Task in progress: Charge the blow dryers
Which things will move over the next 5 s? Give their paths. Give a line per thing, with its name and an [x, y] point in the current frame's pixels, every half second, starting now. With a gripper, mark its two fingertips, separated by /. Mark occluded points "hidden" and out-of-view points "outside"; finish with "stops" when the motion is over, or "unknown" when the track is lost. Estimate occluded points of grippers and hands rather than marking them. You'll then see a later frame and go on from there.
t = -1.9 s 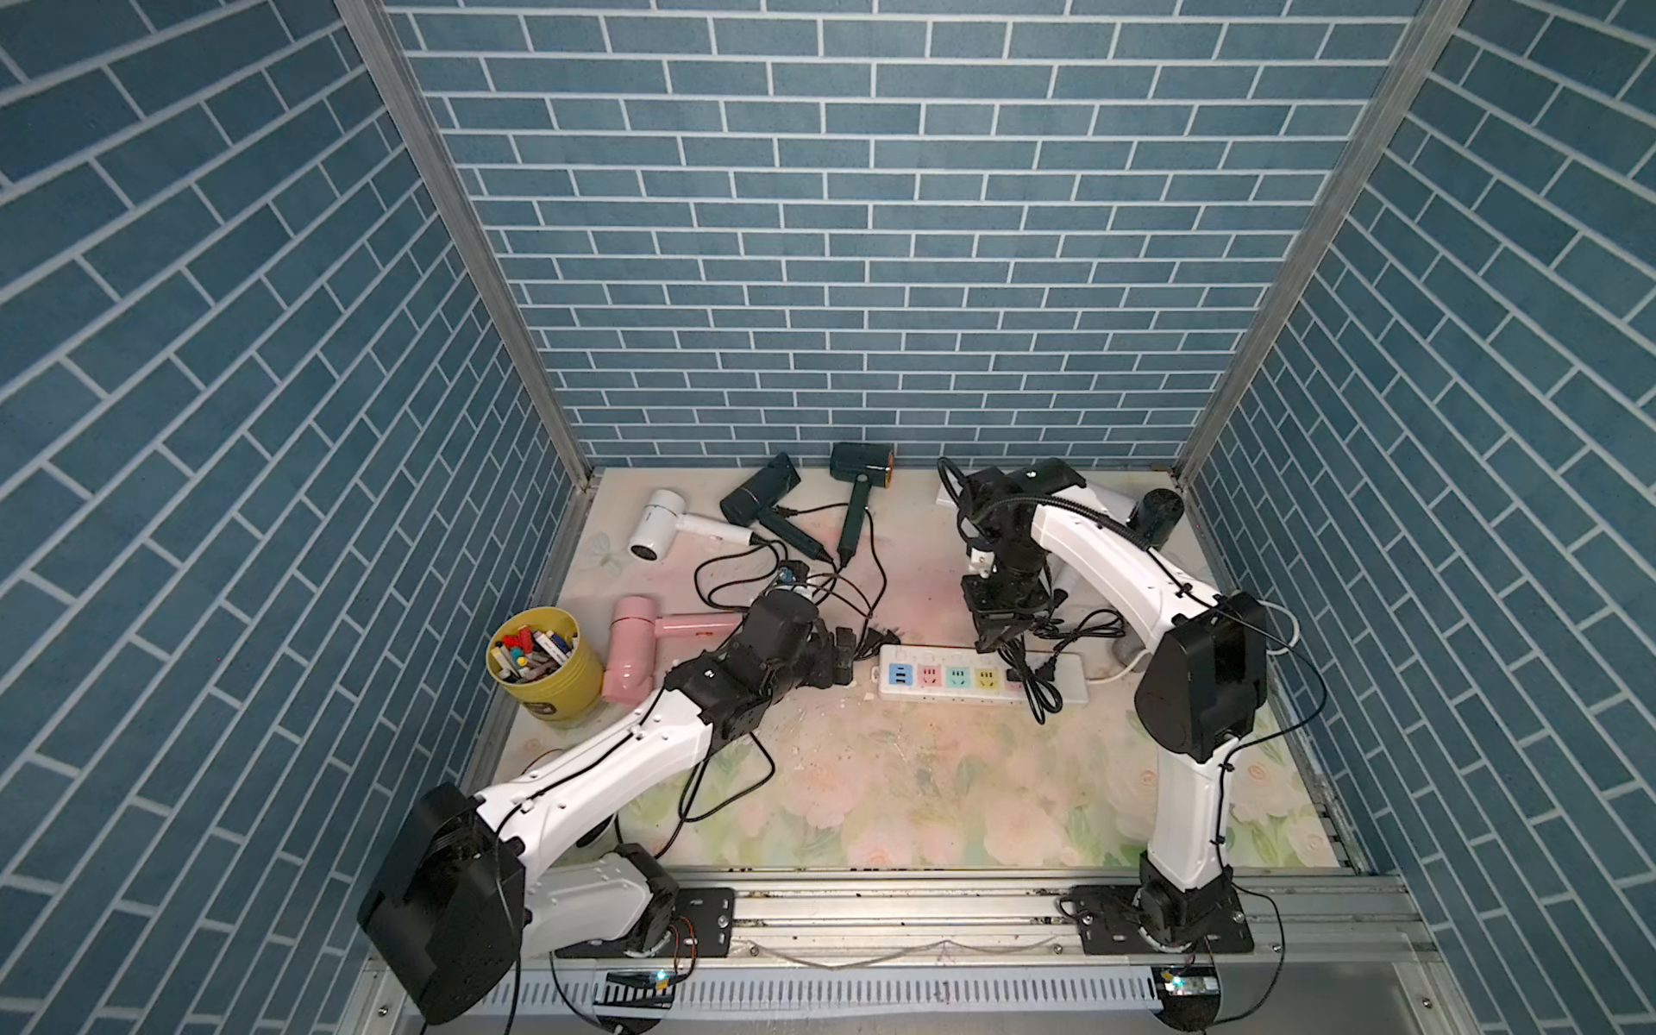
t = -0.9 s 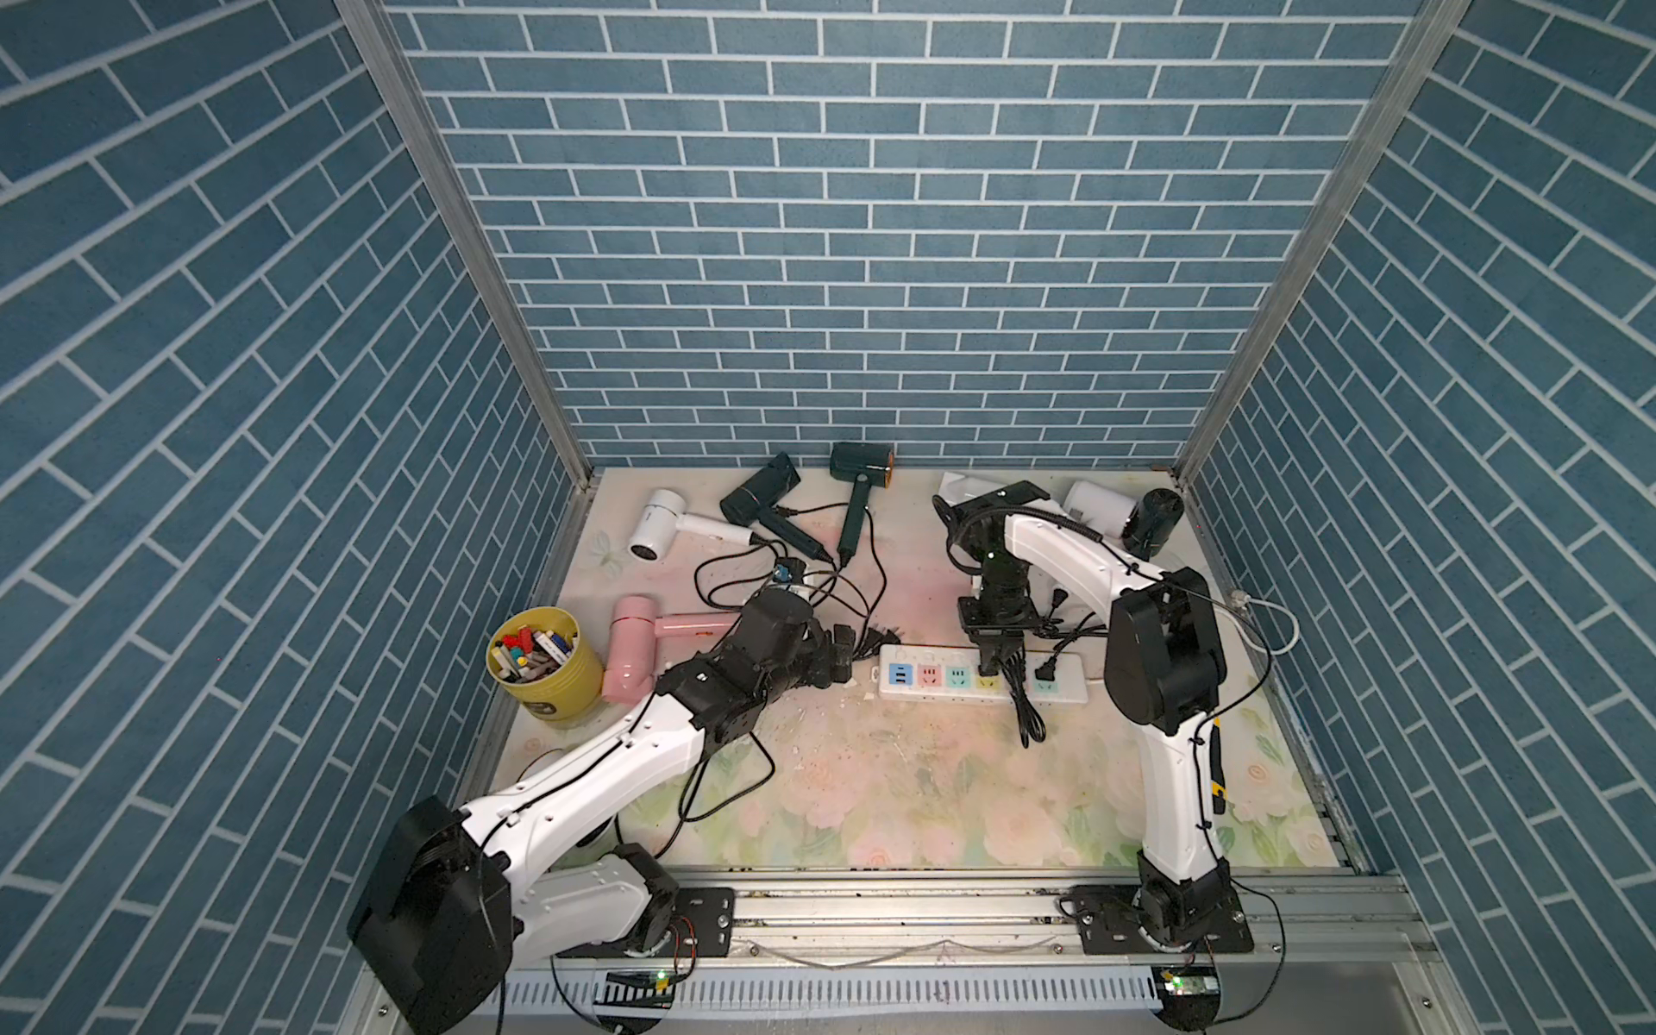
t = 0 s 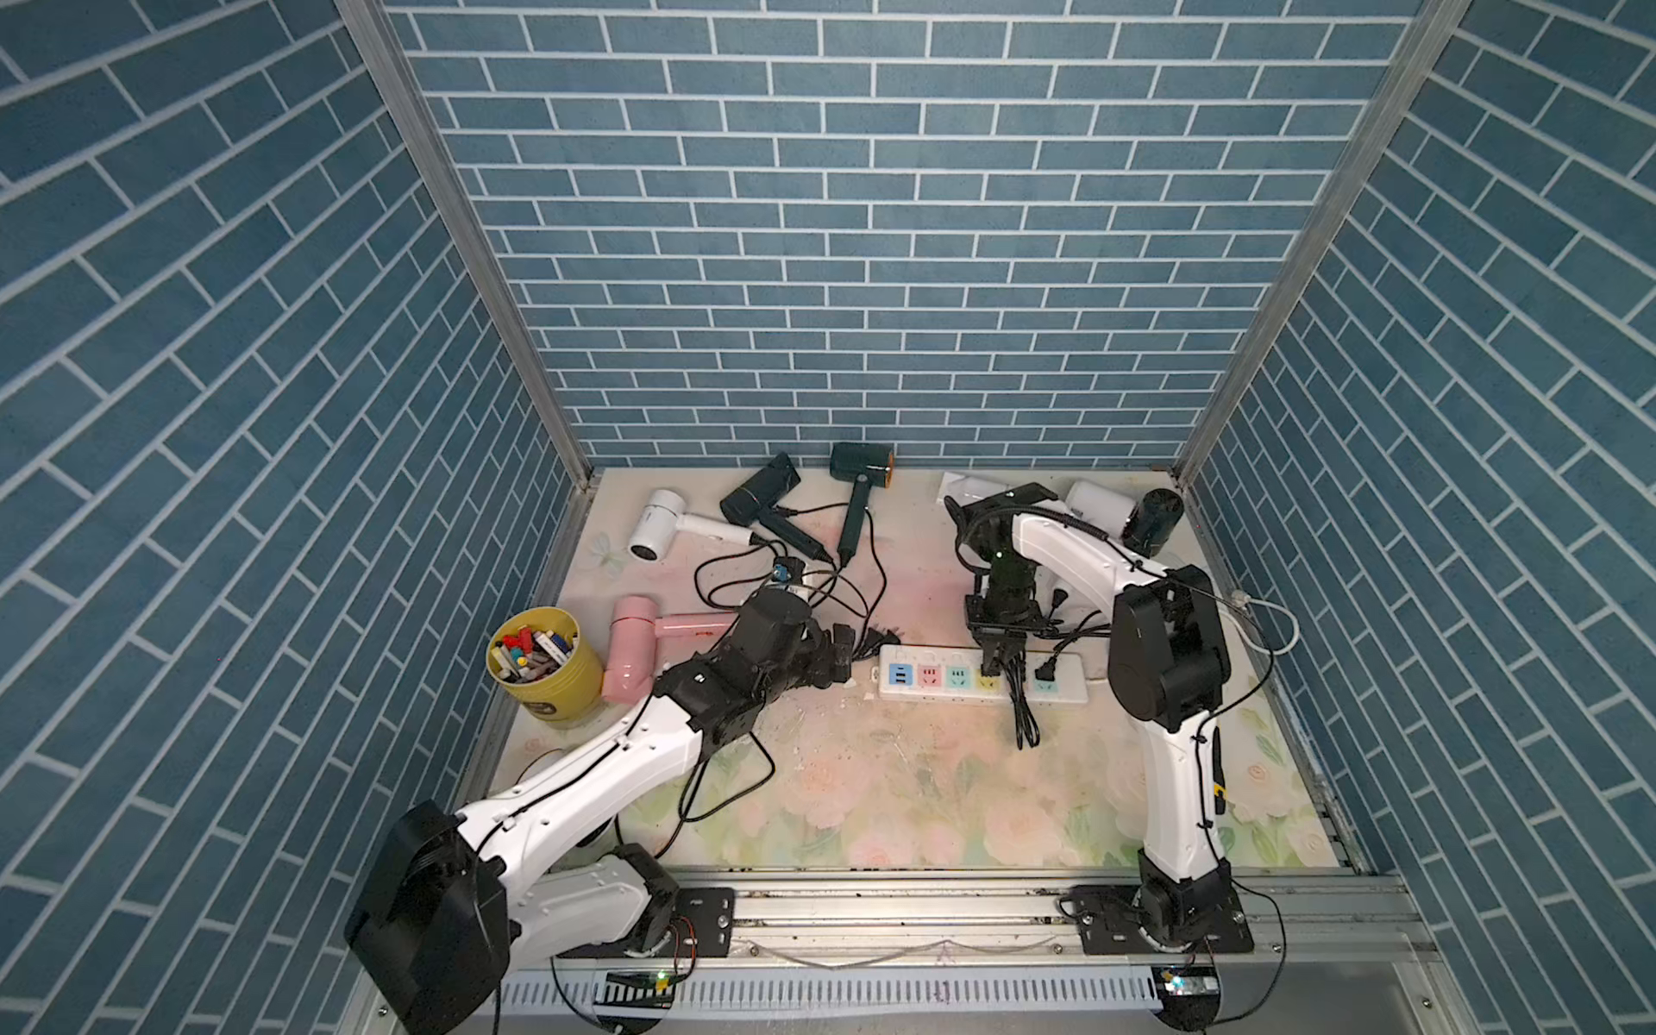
right gripper: [981, 662]/[1004, 662] [978, 664]/[1001, 664] [976, 665]/[999, 665] [974, 665]/[1000, 665] [971, 662]/[1003, 662] [971, 633]/[1019, 640] [997, 647]/[1017, 673] [1029, 681]/[1024, 714] [1040, 693]/[1032, 722] [1044, 650]/[1028, 678] [1059, 630]/[1044, 659]

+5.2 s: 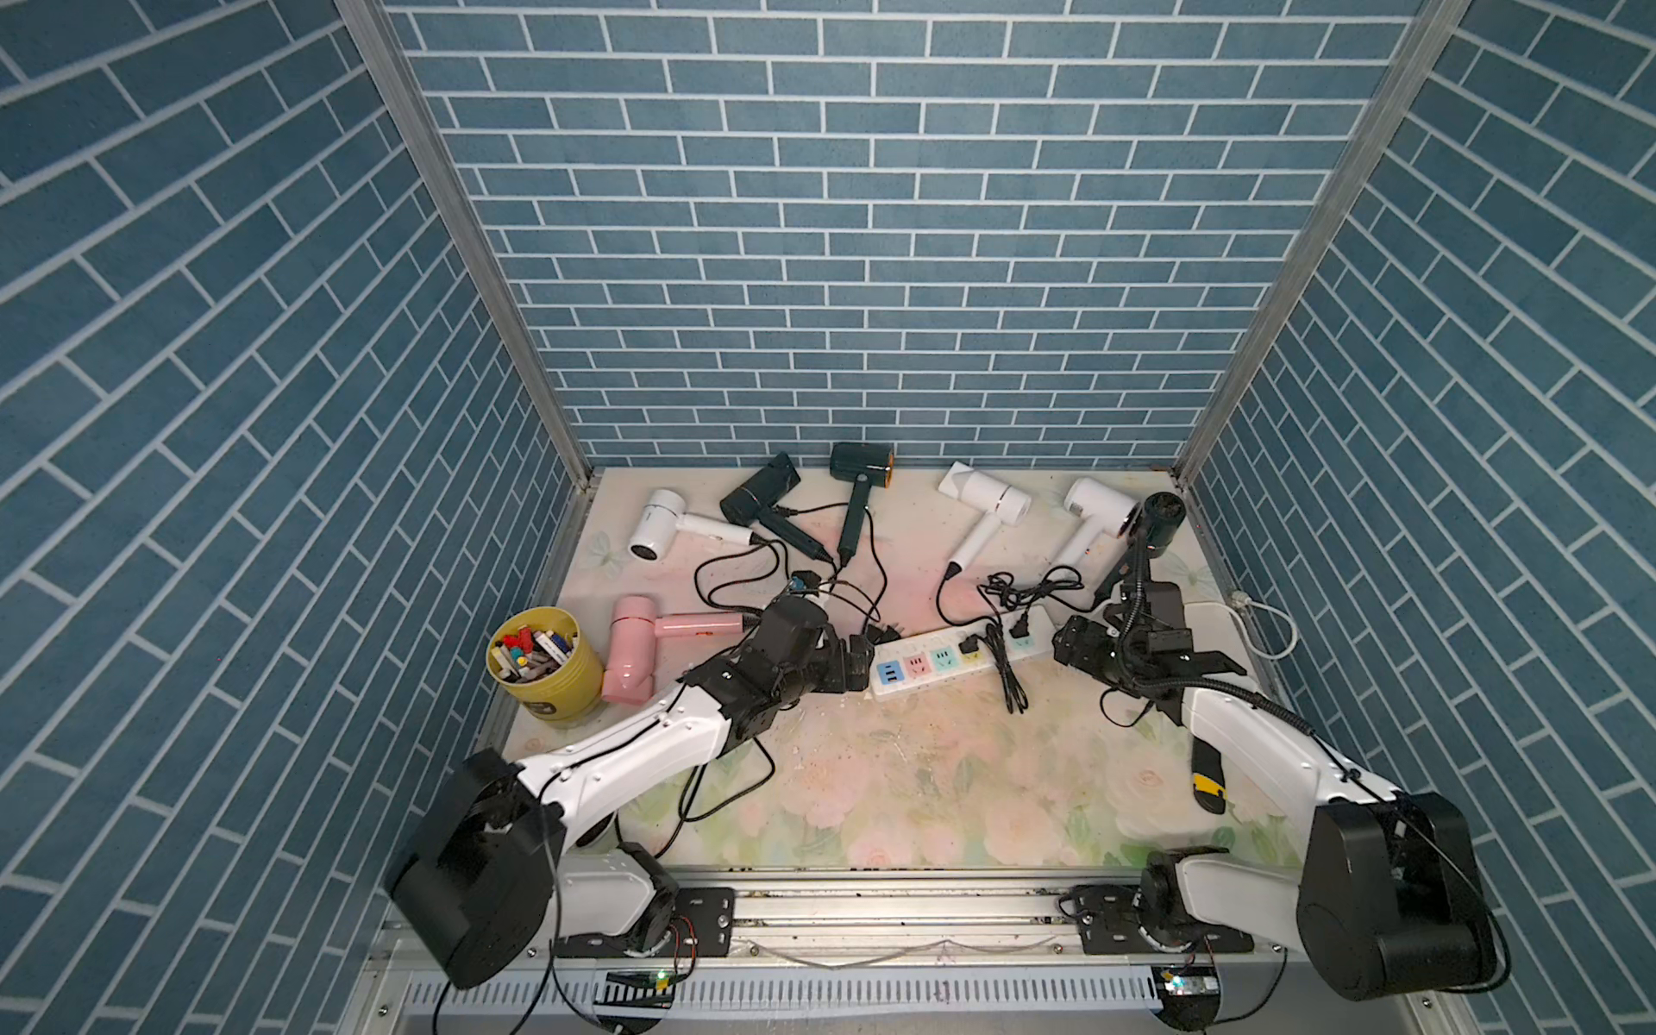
white power strip: [960, 652] [965, 655] [986, 665] [1004, 670] stops
black plug with bundled cord: [970, 644] [973, 644] [999, 660] [1012, 665] [1012, 665] hidden hidden hidden hidden hidden hidden
left gripper: [869, 639]/[867, 686] [903, 644]/[903, 688] [934, 649]/[931, 691] [936, 654]/[929, 697] [909, 635]/[902, 677] [897, 615]/[874, 631] [895, 622]/[864, 621] [895, 635]/[863, 634] [888, 643]/[856, 641] stops
right gripper: [1066, 626]/[1053, 655] [1079, 629]/[1066, 660] [1063, 626]/[1048, 657] [1050, 599]/[1040, 628] [998, 629]/[997, 664] stops

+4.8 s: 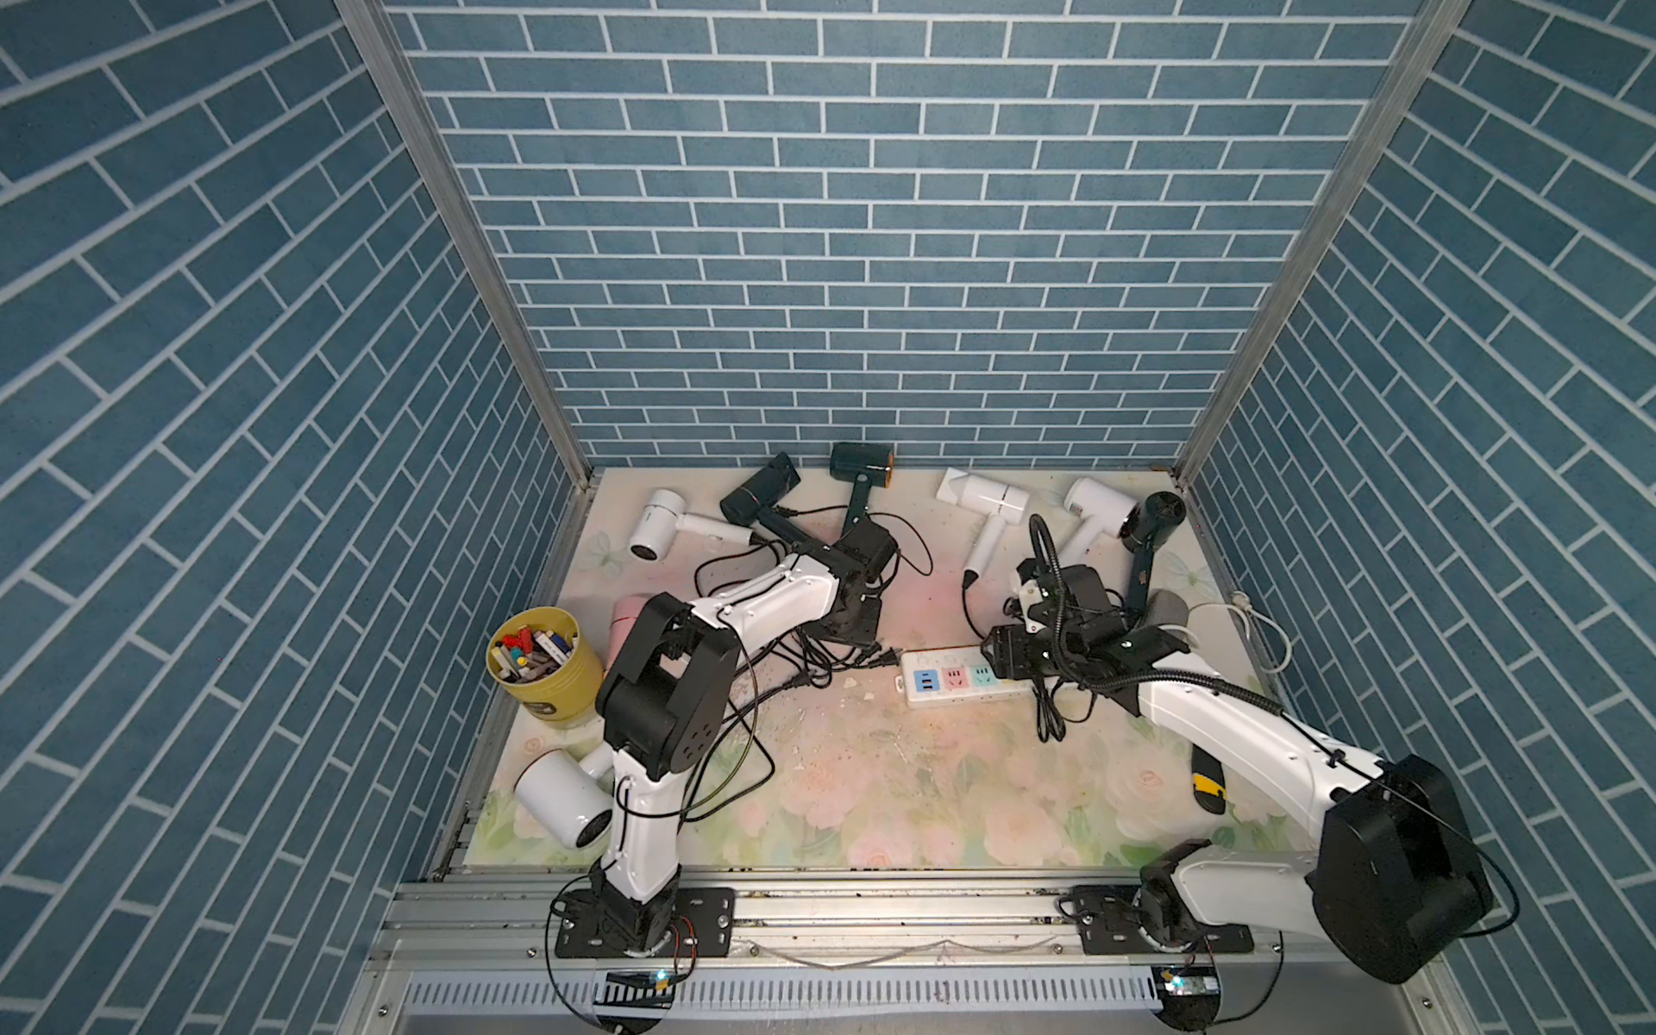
black two-pin plug: [864, 649] hidden hidden hidden hidden hidden hidden [786, 681] stops
left gripper: [875, 644]/[844, 639] [883, 647]/[852, 641] [891, 650]/[860, 643] [886, 637]/[855, 631] [845, 621]/[814, 618] [828, 630]/[797, 628] [831, 642]/[806, 649] [826, 635]/[817, 662] [781, 618]/[778, 646] [771, 615]/[767, 644] [763, 613]/[758, 642]
right gripper: [991, 637]/[991, 673] [991, 637]/[991, 673] [991, 637]/[991, 673] [993, 637]/[993, 673] [995, 637]/[995, 673] [960, 646]/[968, 679] [912, 652]/[926, 679] [872, 643]/[888, 665] [838, 659]/[864, 678] [846, 657]/[875, 671] [853, 657]/[883, 668]

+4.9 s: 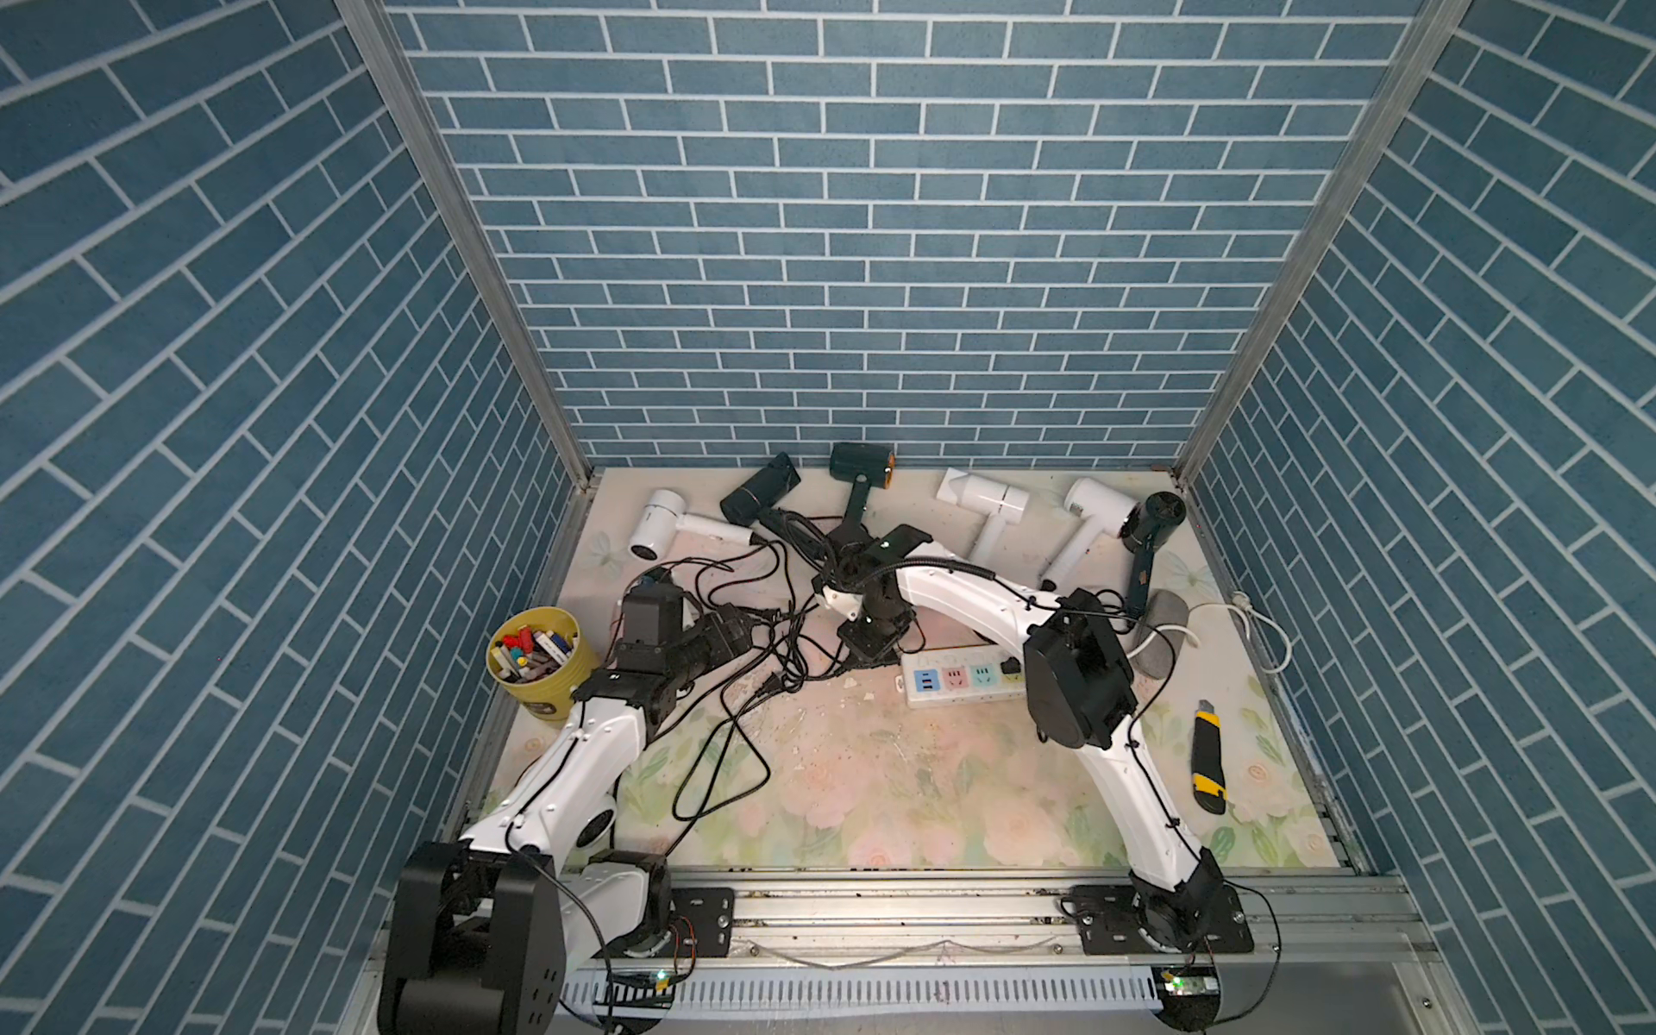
black plug with long cord: [877, 660] [877, 662] [878, 661] [884, 651] [905, 618] [918, 572] [926, 590] [931, 616] [915, 638] [908, 654] [913, 658]
black two-pin plug: [784, 681] [784, 681] [783, 681] [776, 681] [778, 681] [813, 677] [832, 685] stops
left gripper: [763, 613]/[758, 642] [763, 613]/[758, 642] [763, 613]/[758, 642] [763, 613]/[758, 642] [763, 613]/[758, 642] [765, 613]/[760, 642] [777, 613]/[772, 642] [797, 613]/[794, 642] [847, 610]/[843, 637] [883, 610]/[878, 635] [898, 615]/[893, 638]
right gripper: [851, 655]/[882, 665] [856, 665]/[885, 675] [863, 663]/[886, 671] [870, 651]/[893, 659] [893, 618]/[916, 628] [909, 577]/[928, 593] [916, 592]/[933, 608] [921, 611]/[937, 629] [905, 633]/[919, 653] [898, 649]/[911, 670] [904, 654]/[917, 675]

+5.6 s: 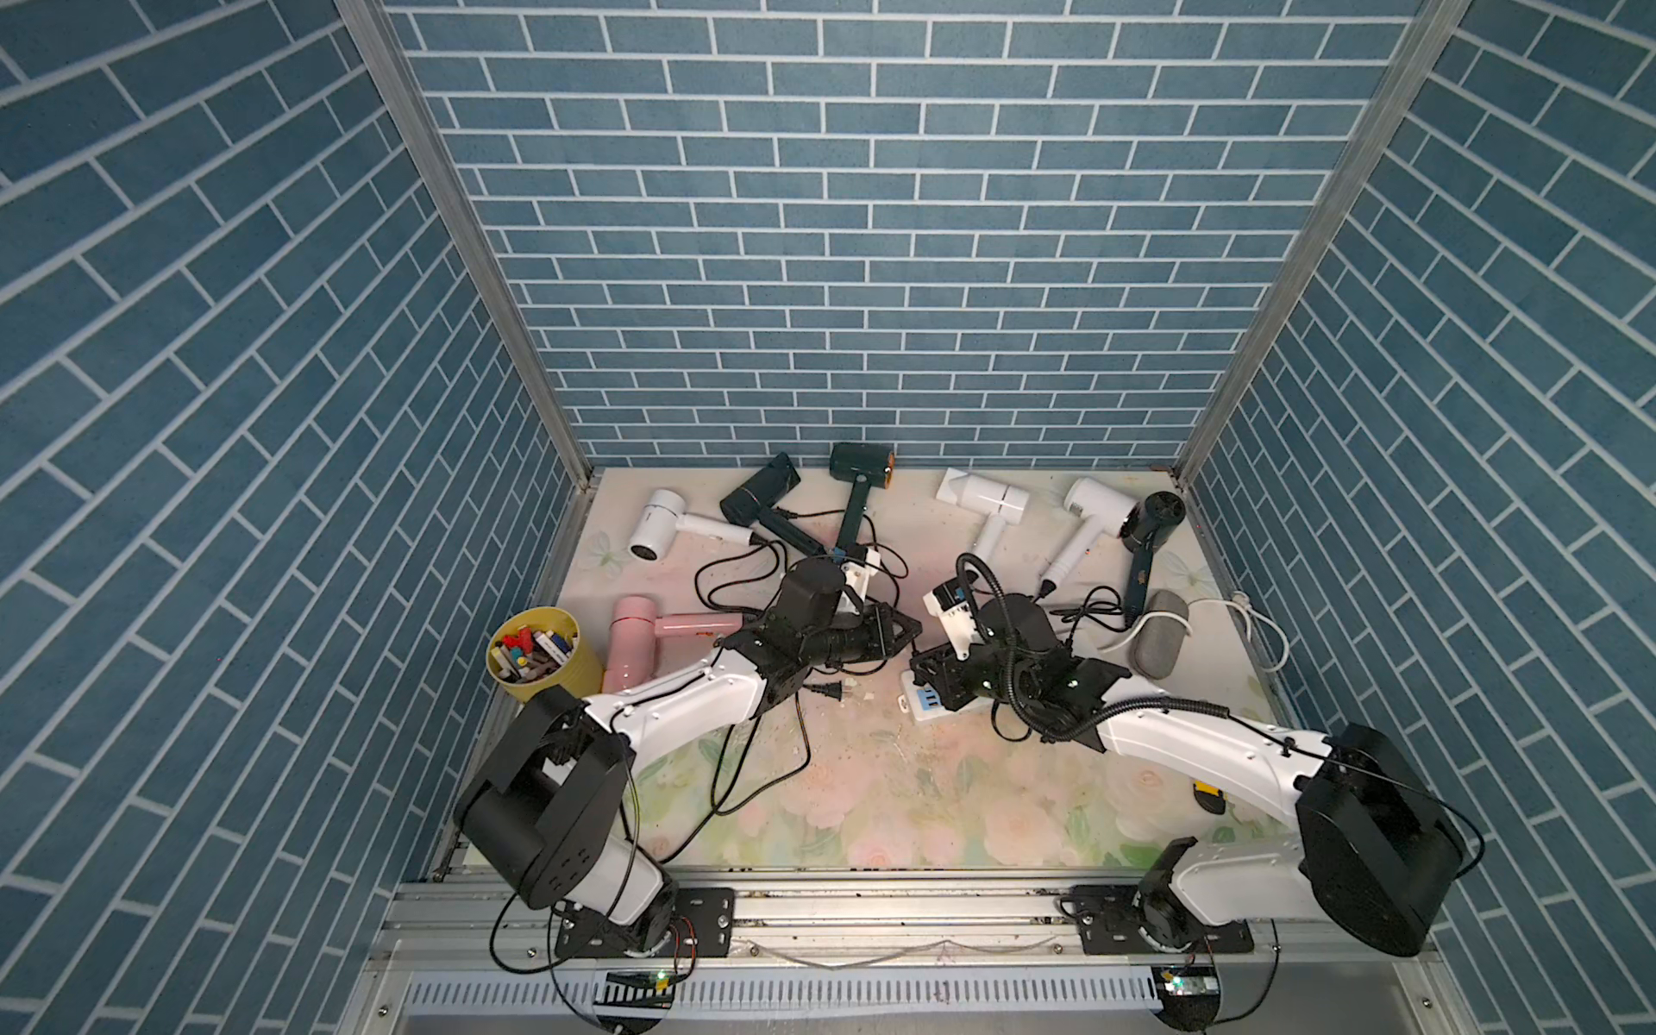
black plug with long cord: [919, 662] [929, 670] [931, 670] [931, 668] [931, 665] [932, 661] [954, 648] [978, 630] [968, 624] [955, 642] [955, 652]
left gripper: [916, 621]/[911, 642] [906, 651]/[902, 687] [929, 677]/[917, 703] [931, 679]/[917, 710] [928, 679]/[912, 718] [926, 682]/[908, 723] [929, 685]/[911, 722] [937, 690]/[920, 720] [942, 696]/[926, 724] stops
right gripper: [911, 660]/[924, 681] [924, 665]/[934, 686] [926, 663]/[936, 684] [926, 660]/[937, 682] [926, 657]/[935, 680] [927, 652]/[935, 675] [948, 642]/[957, 664] [970, 625]/[981, 644] [960, 619]/[975, 635] [946, 638]/[965, 649] [944, 649]/[965, 659]

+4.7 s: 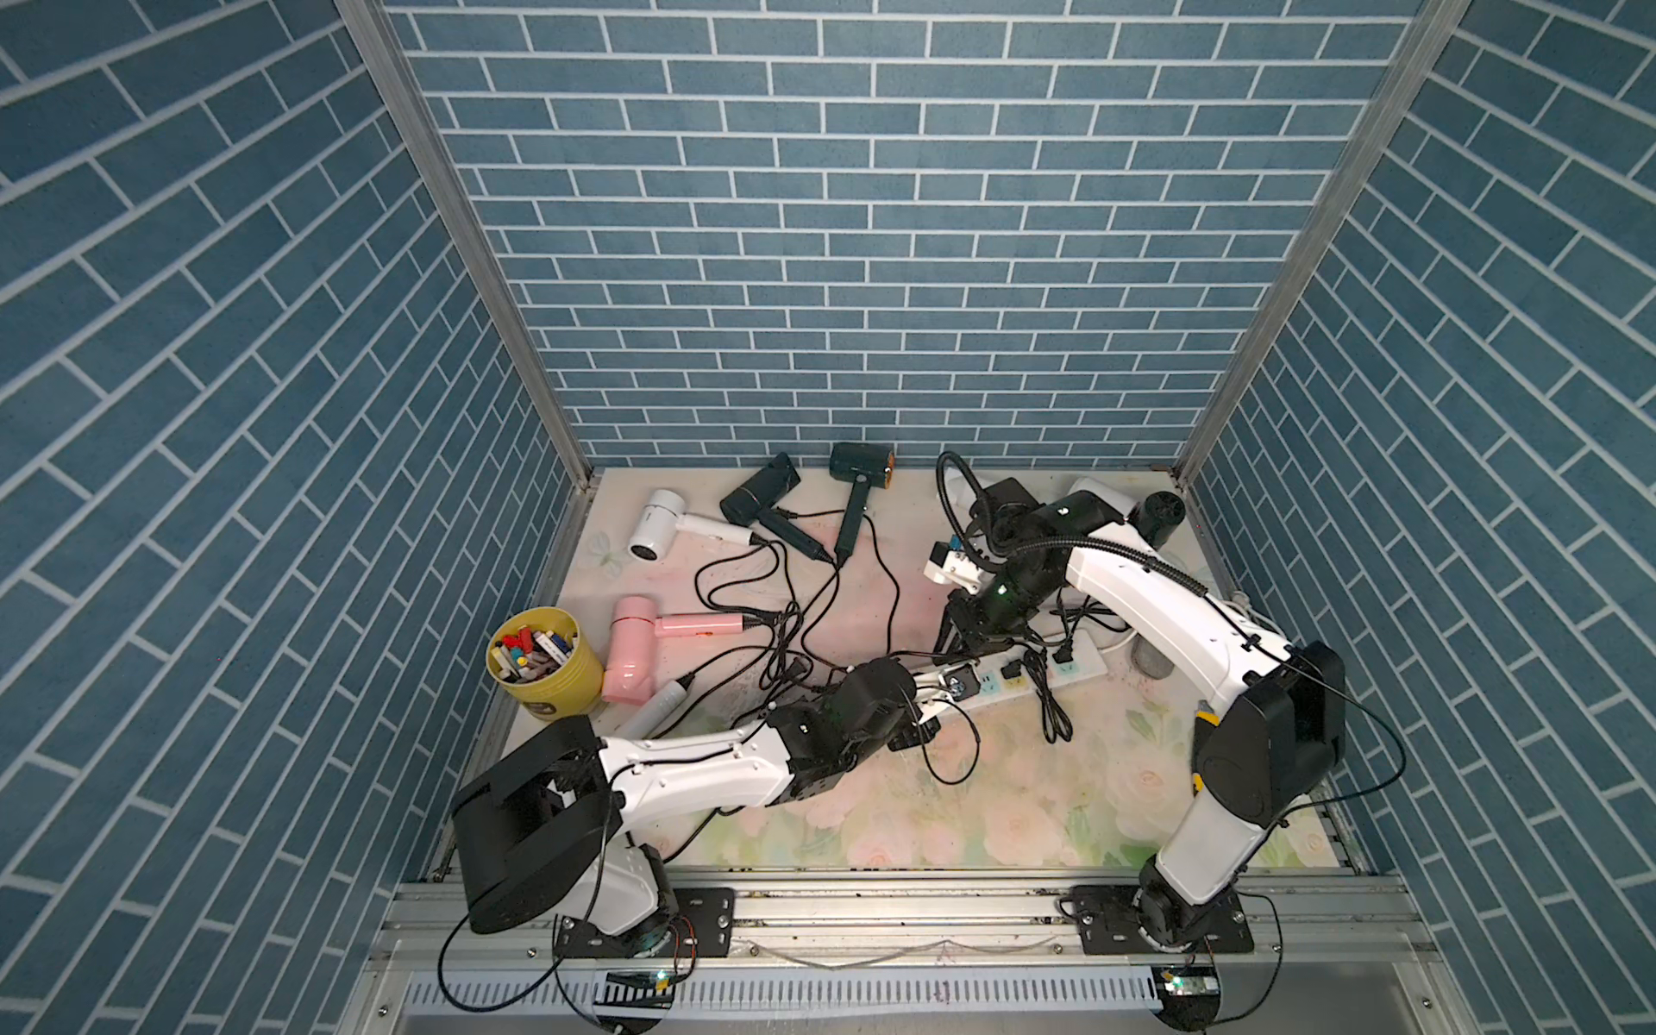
black plug with long cord: [950, 647] [958, 655] [964, 663] [961, 702] [972, 724] stops
left gripper: [944, 704]/[926, 732] [942, 708]/[924, 737] [940, 711]/[922, 740] [933, 716]/[913, 746] [915, 684]/[886, 727] [925, 628]/[909, 664] [948, 626]/[935, 658] [953, 647]/[938, 676] [955, 670]/[937, 696] stops
right gripper: [939, 644]/[960, 655] [948, 653]/[969, 661] [954, 661]/[974, 671] [953, 698]/[971, 712] [965, 725]/[983, 722] stops

